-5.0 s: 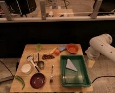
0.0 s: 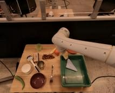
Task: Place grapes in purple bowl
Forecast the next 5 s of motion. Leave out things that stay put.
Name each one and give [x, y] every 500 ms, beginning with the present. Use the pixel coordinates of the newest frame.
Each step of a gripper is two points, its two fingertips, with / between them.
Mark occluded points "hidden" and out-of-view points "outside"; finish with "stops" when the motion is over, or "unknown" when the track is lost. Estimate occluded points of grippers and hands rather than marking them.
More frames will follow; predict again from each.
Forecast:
robot's right gripper: [65, 58]/[57, 49] [62, 57]/[54, 48] [60, 56]/[51, 47] [59, 55]/[50, 47] [58, 55]/[49, 47] [54, 56]/[46, 48] [48, 57]/[42, 49] [47, 59]/[42, 50] [48, 59]/[43, 51] [48, 60]/[44, 51] [49, 61]/[44, 53]

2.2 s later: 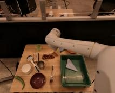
robot's right gripper: [57, 54]/[49, 47] [52, 56]/[45, 48] [47, 58]/[41, 49] [48, 59]/[43, 50] [48, 60]/[43, 51] [48, 60]/[44, 52] [49, 62]/[45, 53] [49, 62]/[45, 54] [48, 59]/[47, 57] [48, 58]/[47, 57] [47, 56]/[47, 56]

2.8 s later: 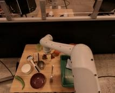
bunch of red grapes: [48, 57] [48, 56] [48, 56] [47, 56] [47, 55] [47, 55] [46, 54] [46, 54] [46, 53] [45, 53] [45, 53]
robot's right gripper: [49, 61]/[44, 53] [49, 62]/[45, 54] [48, 60]/[46, 56] [48, 58]/[47, 57] [48, 58]/[48, 57] [48, 56]/[48, 55] [47, 54]/[47, 53] [47, 54]/[46, 53] [46, 54]/[46, 52] [46, 54]/[45, 51] [46, 54]/[44, 51]

